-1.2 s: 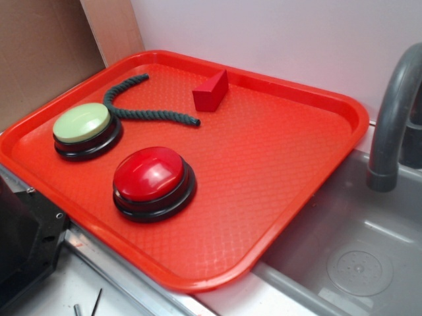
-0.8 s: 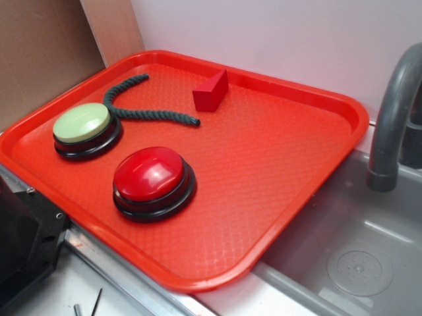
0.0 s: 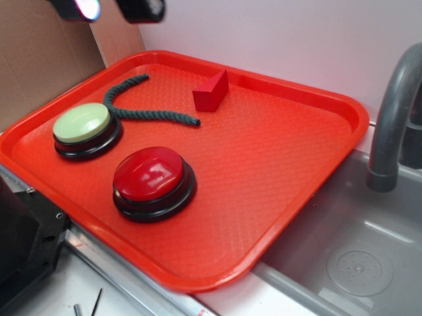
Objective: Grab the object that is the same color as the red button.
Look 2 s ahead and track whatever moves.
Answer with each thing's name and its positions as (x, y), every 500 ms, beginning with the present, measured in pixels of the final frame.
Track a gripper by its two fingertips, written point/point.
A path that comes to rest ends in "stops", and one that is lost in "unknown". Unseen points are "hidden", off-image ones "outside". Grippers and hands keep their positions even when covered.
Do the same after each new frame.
red triangular block: (211, 92) (211, 92) (211, 92) (207, 88) (201, 83)
robot's right gripper: (101, 28)/(153, 28) (159, 62)/(209, 62) (182, 93)/(228, 93) (194, 102)/(227, 102) (191, 91)/(218, 91)

